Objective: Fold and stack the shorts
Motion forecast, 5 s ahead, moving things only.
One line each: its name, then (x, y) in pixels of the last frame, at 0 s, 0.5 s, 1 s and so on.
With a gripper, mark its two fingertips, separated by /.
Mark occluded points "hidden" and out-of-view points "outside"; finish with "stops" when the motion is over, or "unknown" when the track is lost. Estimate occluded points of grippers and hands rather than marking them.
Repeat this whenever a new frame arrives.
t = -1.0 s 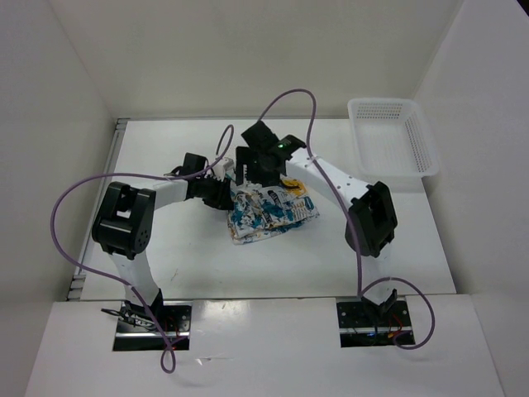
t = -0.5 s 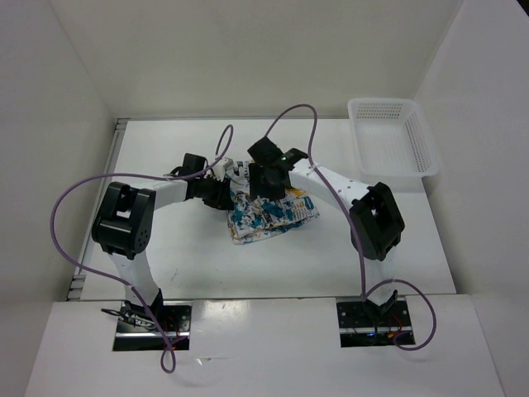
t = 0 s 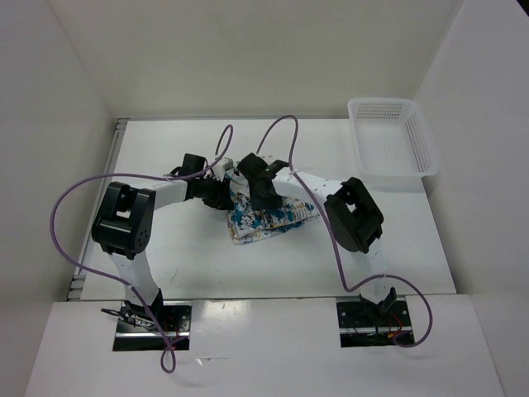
patterned blue, white and yellow shorts: (267, 204) (266, 204) (263, 203) (260, 202) (261, 202) (259, 201) stops
robot's left gripper: (229, 206)/(234, 208) (229, 206)/(234, 208) (230, 206)/(234, 207) (230, 206)/(234, 208) (225, 213)/(229, 214) (224, 212)/(227, 213) (224, 212)/(227, 213) (210, 211)/(222, 213) (202, 192)/(208, 193) (245, 188)/(248, 189) (241, 210)/(243, 211)
robot's right gripper: (260, 208)/(272, 207) (268, 203)/(268, 203) (249, 185)/(249, 185) (245, 211)/(245, 211) (236, 215)/(255, 211) (249, 214)/(249, 214) (237, 193)/(237, 193) (225, 194)/(239, 192) (232, 179)/(254, 178) (281, 179)/(284, 179) (284, 214)/(286, 214)

